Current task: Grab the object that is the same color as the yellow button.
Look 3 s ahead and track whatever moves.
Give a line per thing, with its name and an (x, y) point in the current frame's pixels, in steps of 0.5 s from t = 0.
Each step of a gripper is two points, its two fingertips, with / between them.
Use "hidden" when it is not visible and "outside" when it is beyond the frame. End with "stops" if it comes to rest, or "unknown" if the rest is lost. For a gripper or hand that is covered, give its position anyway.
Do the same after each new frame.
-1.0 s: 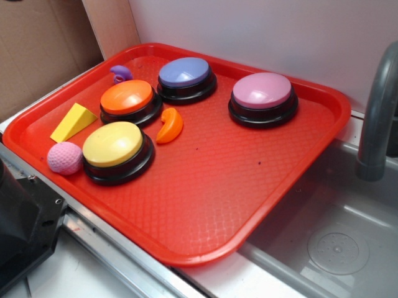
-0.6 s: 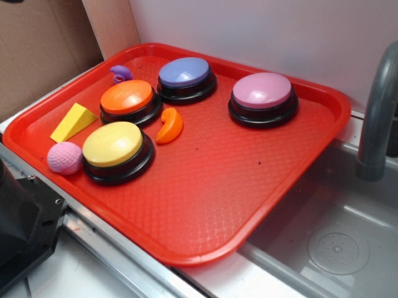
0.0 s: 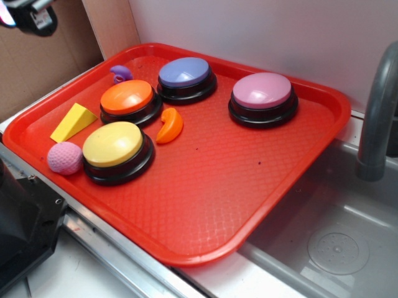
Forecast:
yellow wedge block: (73, 122) (73, 122) (73, 122) (73, 122) (73, 122) (68, 118) (90, 85)
robot's right gripper: (18, 24)/(47, 31) (30, 64)/(61, 73) (45, 98)/(72, 109) (57, 116)/(83, 127) (60, 123)/(84, 133) (61, 127)/(81, 134) (78, 90)/(100, 96)

